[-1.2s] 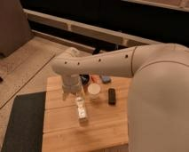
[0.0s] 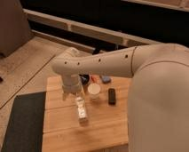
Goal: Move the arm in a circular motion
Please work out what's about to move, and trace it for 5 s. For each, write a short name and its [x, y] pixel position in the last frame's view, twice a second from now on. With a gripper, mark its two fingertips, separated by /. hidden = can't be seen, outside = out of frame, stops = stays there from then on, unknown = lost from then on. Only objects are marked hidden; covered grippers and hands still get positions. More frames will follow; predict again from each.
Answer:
robot's right gripper: [66, 100]/[84, 98] [66, 100]/[84, 98] [66, 100]/[85, 98] [85, 86]/[102, 88] [100, 73]/[116, 75] [88, 65]/[102, 63] [67, 66]/[80, 61] [54, 75]/[69, 68] [53, 84]/[69, 76] [67, 91]/[84, 87] [90, 89]/[108, 89]

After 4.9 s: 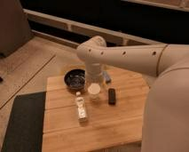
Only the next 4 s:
robot's right gripper: [86, 91]/[104, 90] [104, 78]/[121, 80] [96, 67]/[113, 68] [80, 67]/[96, 65] [68, 77]/[84, 72] [69, 88]/[85, 83] [89, 88]/[107, 86] [105, 77]/[123, 76] [91, 68]/[107, 66]

